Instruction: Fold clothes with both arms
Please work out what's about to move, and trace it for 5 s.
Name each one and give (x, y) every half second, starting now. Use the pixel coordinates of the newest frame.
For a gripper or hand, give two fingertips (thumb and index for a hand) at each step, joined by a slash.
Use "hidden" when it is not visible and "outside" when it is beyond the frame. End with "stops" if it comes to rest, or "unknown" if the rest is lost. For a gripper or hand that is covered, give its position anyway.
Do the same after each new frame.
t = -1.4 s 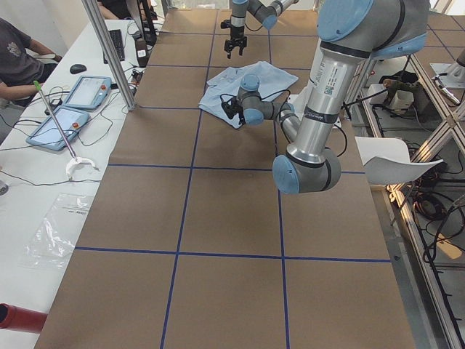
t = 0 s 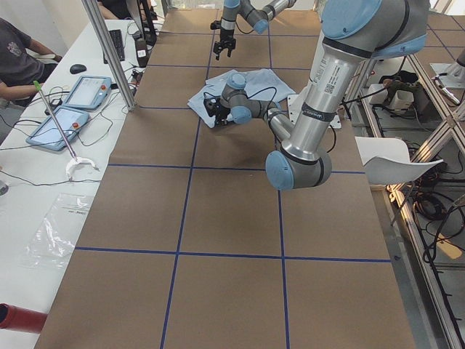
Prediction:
light blue shirt: (238, 95) (228, 100) (219, 105) (211, 109) stops
robot's left gripper: (218, 124)/(218, 124) (175, 121)/(175, 121) (163, 118)/(162, 115) (177, 117)/(175, 106) (183, 118)/(182, 106) (185, 121)/(183, 109) (186, 121)/(183, 110) (186, 121)/(184, 109) (186, 118)/(184, 106) stops
robot's right gripper: (218, 61)/(228, 58) (217, 60)/(228, 58) (217, 64)/(228, 61) (227, 80)/(236, 75) (241, 91)/(244, 82) (244, 97)/(243, 87) (243, 98)/(240, 86) (242, 86)/(237, 74) (245, 81)/(242, 70) (252, 90)/(257, 81) (260, 96)/(270, 93)

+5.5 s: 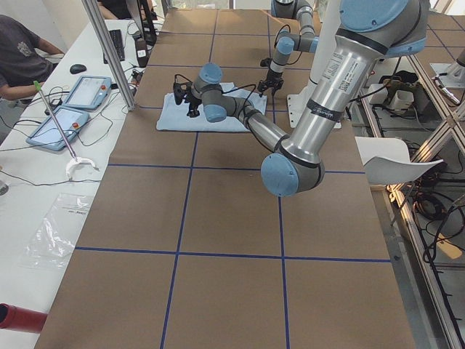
robot's left gripper: (188, 115)/(186, 103) (189, 112)/(187, 101) (189, 113)/(187, 101) (190, 115)/(188, 103) (190, 115)/(188, 103) (191, 113)/(189, 101) (213, 119)/(208, 108) (246, 122)/(240, 113) (263, 129)/(258, 122) (267, 131)/(262, 123) (268, 130)/(264, 125)
robot's right gripper: (261, 97)/(272, 96) (260, 98)/(271, 96) (258, 99)/(269, 97) (258, 100)/(269, 99) (260, 101)/(265, 100) (259, 100)/(259, 99) (259, 98)/(259, 98) stops

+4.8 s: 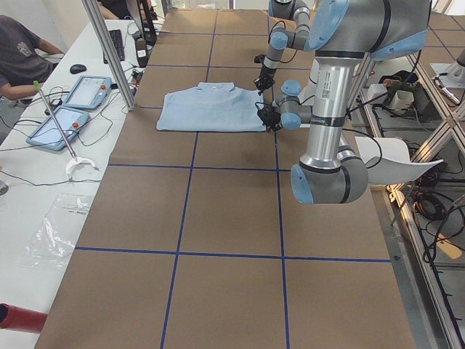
light blue shirt: (211, 109) (211, 109) (212, 109) (215, 108) (219, 107) (222, 106) (216, 108) (211, 108) (206, 108) stops
human hand on the left: outside outside outside outside outside (1, 40)/(4, 28) (1, 40)/(4, 29) (20, 46)/(25, 41) (39, 51)/(45, 52) outside outside
robot's left gripper: (268, 131)/(263, 124) (266, 128)/(265, 128) (266, 124)/(266, 124) (272, 109)/(272, 109) (276, 93)/(276, 93) (253, 87)/(253, 87) (220, 97)/(220, 97) (191, 108)/(191, 108) (176, 116)/(176, 116) (175, 127)/(172, 120) (176, 140)/(175, 131)
robot's right gripper: (259, 96)/(260, 96) (259, 95)/(260, 95) (259, 94)/(259, 94) (263, 87)/(263, 86) (268, 74)/(268, 74) (248, 70)/(248, 70) (218, 77)/(218, 77) (196, 86)/(197, 86) (188, 91)/(189, 90) (179, 88)/(187, 85) (176, 77)/(186, 70)

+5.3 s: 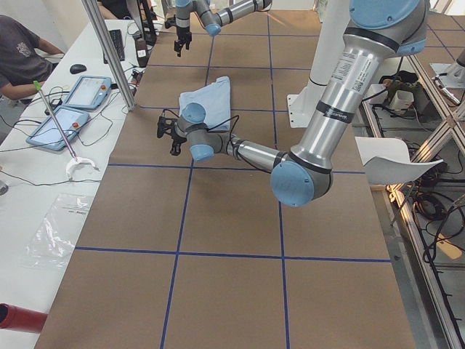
robot's left gripper: (173, 150)/(174, 139) (164, 191)/(173, 172) (170, 230)/(183, 207) (189, 231)/(201, 208) (190, 229)/(203, 207) (195, 230)/(207, 207) (204, 237)/(214, 213) (204, 234)/(214, 210) (209, 231)/(218, 207) (209, 229)/(218, 205) (207, 227)/(217, 203)
robot's right gripper: (180, 59)/(187, 53) (194, 27)/(198, 21) (219, 12)/(220, 5) (226, 10)/(225, 4) (226, 11)/(225, 4) (232, 9)/(231, 3) (235, 13)/(234, 7) (234, 14)/(233, 7) (233, 15)/(232, 9) stops

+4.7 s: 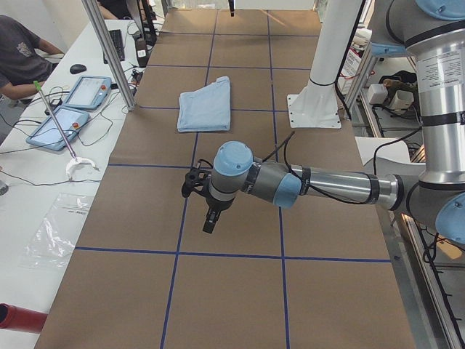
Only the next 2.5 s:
robot's left gripper: (208, 228)/(217, 204) (207, 225)/(216, 202) (207, 219)/(217, 196) stops

